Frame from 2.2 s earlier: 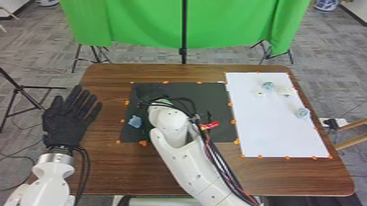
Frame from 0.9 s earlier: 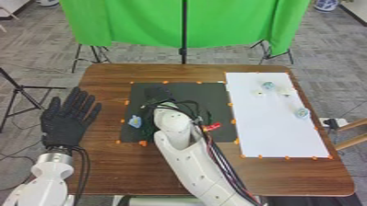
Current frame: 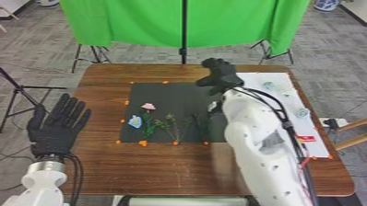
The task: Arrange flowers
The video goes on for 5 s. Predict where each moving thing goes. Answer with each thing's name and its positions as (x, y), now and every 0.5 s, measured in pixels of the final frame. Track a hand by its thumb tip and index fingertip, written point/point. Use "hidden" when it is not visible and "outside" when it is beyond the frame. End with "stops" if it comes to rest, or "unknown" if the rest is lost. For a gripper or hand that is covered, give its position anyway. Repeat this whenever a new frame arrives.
pale blue flower: (302, 113) (302, 113) (302, 113) (280, 102) (257, 92) (182, 103) (159, 113) hidden hidden (162, 117) (162, 117)
left hand: (40, 105)/(65, 94) (25, 109)/(54, 97) (32, 109)/(54, 97) (34, 110)/(55, 99) (35, 112)/(56, 101) (40, 108)/(61, 97) (43, 105)/(64, 95) (42, 104)/(64, 94) (41, 104)/(62, 93) (41, 105)/(62, 95) (39, 108)/(60, 97)
right hand: (197, 84)/(203, 63) (304, 95)/(318, 79) (302, 114)/(298, 112) (281, 107)/(277, 101) (260, 101)/(255, 91) (183, 104)/(181, 96) (160, 113)/(157, 106) (159, 116)/(156, 109) (160, 117)/(157, 109) (168, 104)/(171, 89) (226, 92)/(227, 82)

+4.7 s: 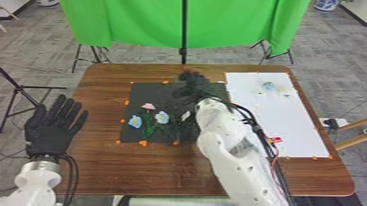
small white flower: (259, 93) (259, 93) hidden hidden hidden (183, 114) (182, 120) stops
large cream flower: (286, 92) hidden hidden hidden hidden (286, 92) (286, 92) (286, 92) hidden hidden (258, 86)
left hand: (41, 105)/(62, 96) (37, 109)/(59, 98) (41, 109)/(63, 99) (41, 111)/(62, 101) (40, 112)/(61, 103) (41, 113)/(62, 104) (39, 113)/(60, 104) (38, 112)/(60, 102) (42, 112)/(64, 102) (46, 111)/(69, 102) (45, 111)/(67, 102)
right hand: (174, 94)/(180, 78) (260, 90)/(258, 85) (253, 97)/(249, 93) (227, 104)/(224, 98) (202, 111)/(198, 104) (184, 117)/(181, 110) (179, 121)/(175, 114) (215, 86)/(218, 73) (247, 94)/(250, 82) (279, 101)/(283, 92) (255, 91)/(256, 82)

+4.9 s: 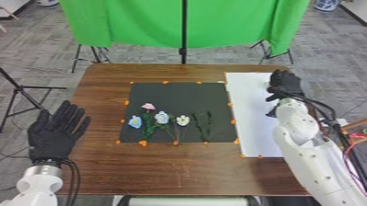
large cream flower: (273, 85) (199, 89) (196, 108) (199, 111) (201, 113) stops
teal flower: (268, 86) (268, 86) (268, 86) (268, 86) (268, 86) (268, 86) hidden (265, 87) (246, 97) (226, 114) (218, 123)
left hand: (44, 111)/(67, 101) (48, 112)/(69, 103) (52, 109)/(73, 100) (51, 107)/(73, 98) (51, 105)/(73, 96) (53, 104)/(74, 94) (58, 104)/(79, 94) (60, 105)/(81, 96) (58, 106)/(79, 97) (57, 105)/(78, 96) (55, 104)/(77, 95)
right hand: (268, 90)/(271, 82) (200, 94)/(195, 81) (194, 113)/(191, 101) (199, 116)/(195, 102) (210, 105)/(208, 90) (240, 90)/(239, 77) (268, 89)/(268, 82) (264, 93)/(266, 84) (245, 101)/(247, 92) (226, 118)/(226, 108) (223, 127)/(220, 113)

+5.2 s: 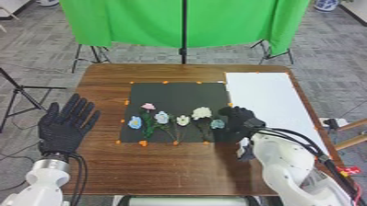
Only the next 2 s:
left hand: (54, 104)/(76, 94) (50, 96)/(72, 86) (30, 76)/(52, 66) (26, 82)/(47, 72) (18, 80)/(41, 71)
right hand: (225, 128)/(220, 112) (256, 94)/(250, 80) (267, 73)/(274, 63) (259, 77)/(267, 66) (251, 73)/(258, 63)

